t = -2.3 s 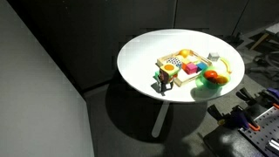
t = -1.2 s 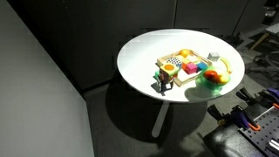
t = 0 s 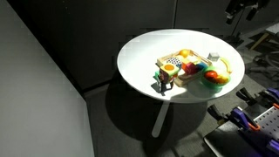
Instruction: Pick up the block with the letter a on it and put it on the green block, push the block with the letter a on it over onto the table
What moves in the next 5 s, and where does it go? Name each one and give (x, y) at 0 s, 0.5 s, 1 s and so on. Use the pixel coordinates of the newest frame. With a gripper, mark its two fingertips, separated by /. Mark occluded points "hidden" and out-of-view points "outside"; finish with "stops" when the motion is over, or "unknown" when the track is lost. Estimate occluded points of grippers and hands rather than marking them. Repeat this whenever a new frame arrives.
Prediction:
gripper: (248, 21)/(229, 25) (244, 21)/(225, 26) (244, 22)/(225, 27) (238, 33)/(220, 37) (227, 39)/(212, 44) (213, 44)/(199, 48) (204, 46)/(190, 49) (196, 50)/(183, 54) (190, 54)/(178, 57) (186, 55)/(175, 59) (186, 55)/(175, 59)

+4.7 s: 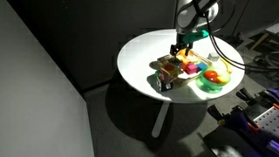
patterned soft letter block: (174, 65) (174, 65) (174, 65) (174, 65) (174, 65) (174, 65) (175, 64) (176, 63) (176, 62) (172, 61) (167, 60)
gripper: (186, 55)/(175, 59) (186, 56)/(175, 60) (186, 58)/(175, 62) (184, 59)/(173, 63) (184, 60)/(173, 64) (183, 61)/(173, 65) (180, 62)/(174, 64) (178, 62)/(177, 63) (180, 60)/(180, 60) (179, 58)/(179, 58) (174, 56)/(173, 56)

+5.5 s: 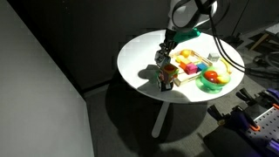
gripper: (167, 55)/(166, 55) (170, 55)/(163, 57) (173, 53)/(162, 56) (177, 51)/(165, 54) (186, 53)/(173, 55) (194, 55)/(181, 58) (197, 57)/(184, 61) (197, 59)/(184, 63) (192, 60)/(180, 63) (188, 59)/(176, 63) (185, 59)/(172, 62)

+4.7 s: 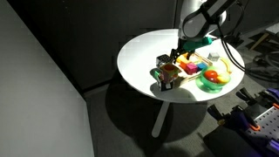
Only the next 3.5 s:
patterned soft letter block: (164, 62) (161, 62) (153, 65) stops
gripper: (187, 60)/(175, 63) (183, 58)/(171, 62) (178, 57)/(166, 60) (179, 57)/(166, 60) (183, 54)/(170, 57) (192, 50)/(178, 54) (204, 48)/(189, 51) (214, 44)/(197, 48)

